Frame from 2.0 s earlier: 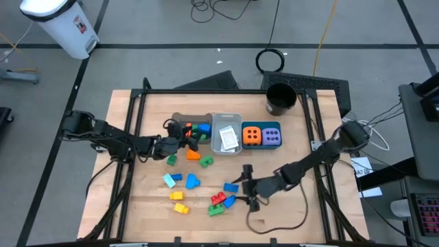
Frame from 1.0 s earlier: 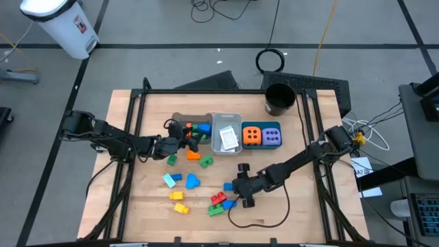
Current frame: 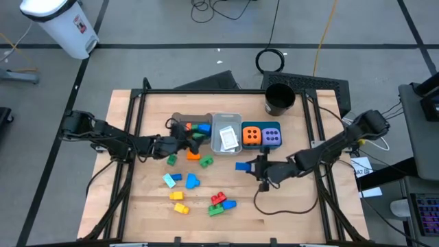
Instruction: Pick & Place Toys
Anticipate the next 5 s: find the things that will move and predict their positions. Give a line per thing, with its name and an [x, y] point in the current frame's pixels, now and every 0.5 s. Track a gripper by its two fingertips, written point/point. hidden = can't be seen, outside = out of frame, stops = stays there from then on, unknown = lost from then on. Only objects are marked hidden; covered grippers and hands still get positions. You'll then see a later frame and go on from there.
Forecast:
blue rectangular block: [243, 167] [244, 157] [245, 158] [245, 156] [244, 155] [244, 154] [216, 139] [199, 128] [196, 120] [198, 121] [200, 124]
robot's left gripper: [197, 130]/[206, 136] [210, 138]/[216, 147] [236, 151]/[241, 162] [243, 155]/[248, 165] [244, 158]/[246, 161] [243, 152]/[244, 155] [216, 139]/[218, 142] [196, 127]/[198, 130] [196, 120]/[197, 123] [196, 118]/[197, 121] [194, 120]/[198, 127]
robot's right gripper: [246, 170]/[246, 164] [247, 160]/[248, 154] [247, 160]/[249, 154] [247, 160]/[248, 154] [247, 161]/[248, 154] [247, 164]/[250, 153] [253, 164]/[256, 152] stops

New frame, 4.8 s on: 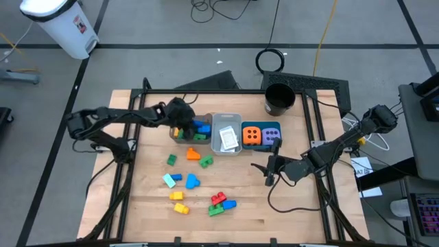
blue stepped block: [230, 204] [230, 204] [230, 204] [230, 204] [230, 204] [229, 204] [236, 188] [238, 172] [238, 157] [238, 145] [236, 142]
robot's left gripper: [196, 124]/[198, 127] [192, 116]/[198, 125] [189, 119]/[194, 128] [188, 124]/[192, 132] [186, 122]/[192, 130] [186, 122]/[191, 130] [186, 122]/[191, 129] [188, 123]/[192, 129] [211, 128]/[215, 137] [230, 132]/[233, 141] [235, 135]/[236, 144]
robot's right gripper: [252, 162]/[254, 150] [252, 162]/[255, 150] [252, 167]/[253, 155] [236, 204]/[234, 191] [230, 212]/[227, 197] [229, 209]/[227, 201] [238, 194]/[236, 188] [241, 162]/[242, 156] [239, 148]/[240, 142] [237, 146]/[238, 141] [235, 142]/[237, 136]

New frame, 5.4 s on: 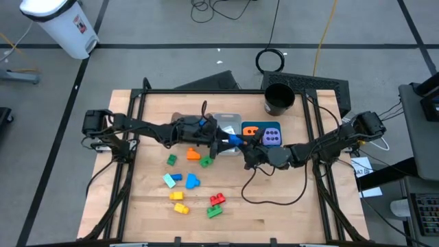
blue stepped block: [236, 140] [224, 135] [212, 130] [197, 127] [182, 125] [177, 125] [178, 127] stops
robot's left gripper: [235, 138]/[236, 146] [234, 138]/[235, 142] [207, 130]/[208, 134] [180, 123]/[183, 127] [176, 122]/[180, 124] [174, 119]/[181, 123] [179, 122]/[185, 127] [183, 127]/[187, 132] stops
robot's right gripper: [235, 141]/[236, 135] [234, 143]/[236, 135] [243, 142]/[248, 131] [244, 142]/[248, 131] [244, 142]/[248, 131] [241, 145]/[245, 135] [237, 158]/[239, 147] [222, 196]/[219, 185] [222, 206]/[217, 193] [221, 202]/[218, 192] [220, 197]/[218, 192]

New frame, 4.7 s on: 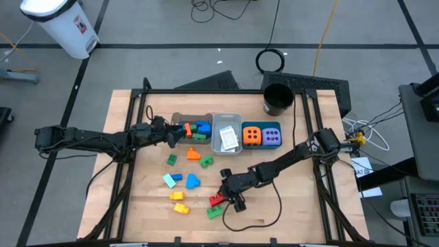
red block: [217, 199] [221, 199] [227, 190] [233, 172] [234, 163] [236, 163] [237, 162] [234, 158] [225, 147] [209, 134] [190, 123]
robot's left gripper: [183, 126]/[187, 131] [183, 126]/[187, 131] [183, 127]/[187, 131] [188, 131]/[189, 137] [207, 147]/[208, 155] [236, 159]/[237, 168] [240, 160]/[241, 168] [241, 159]/[241, 164] [234, 148]/[235, 153] [211, 133]/[214, 137] [191, 124]/[196, 127]
robot's right gripper: [220, 200]/[218, 193] [220, 196]/[219, 193] [223, 185]/[223, 184] [234, 160]/[234, 159] [235, 155]/[236, 155] [238, 156]/[239, 155] [237, 157]/[237, 156] [237, 157]/[238, 155] [235, 160]/[239, 152] stops

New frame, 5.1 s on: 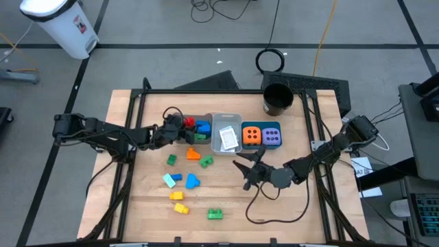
green block: [215, 214] [215, 214] [215, 214] [215, 214] [215, 214] [215, 214] [213, 213] [209, 209] [208, 206] [206, 202] [205, 200]
robot's left gripper: [191, 124]/[196, 126] [189, 125]/[195, 128] [186, 124]/[195, 129] [194, 124]/[200, 130] [196, 130]/[200, 138] [195, 128]/[200, 136] [195, 129]/[200, 135] [196, 131]/[201, 137] [197, 134]/[201, 141] [199, 139]/[203, 145] [208, 165]/[207, 175]
robot's right gripper: [233, 161]/[236, 153] [233, 161]/[236, 154] [233, 163]/[235, 155] [232, 162]/[235, 155] [229, 187]/[228, 178] [217, 219]/[214, 203] [216, 221]/[214, 208] [213, 216]/[213, 208] [213, 205]/[213, 199] [228, 206]/[228, 200] [247, 191]/[247, 187]

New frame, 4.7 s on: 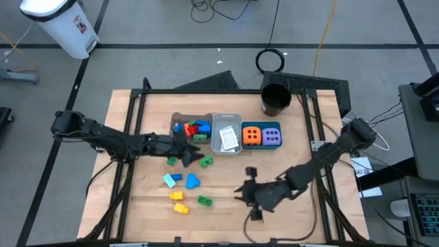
green block: [205, 200] [205, 200] [205, 200] [205, 200] [205, 200] [197, 163] [188, 125] [187, 119] [187, 120] stops
robot's left gripper: [201, 148]/[205, 155] [210, 173]/[207, 185] [209, 195]/[204, 210] [209, 194]/[205, 208] [209, 196]/[207, 202] [205, 156]/[205, 163] [190, 118]/[193, 123] [183, 119]/[187, 123] [186, 123]/[189, 126] [187, 119]/[195, 125] [186, 114]/[194, 120]
robot's right gripper: [235, 199]/[234, 194] [255, 191]/[255, 187] [264, 184]/[264, 182] [264, 183]/[264, 182] [264, 183]/[264, 182] [264, 182]/[263, 181] [261, 178]/[261, 177] [260, 175]/[260, 174] [261, 175]/[261, 175] [260, 174]/[260, 173] [267, 172]/[267, 172]

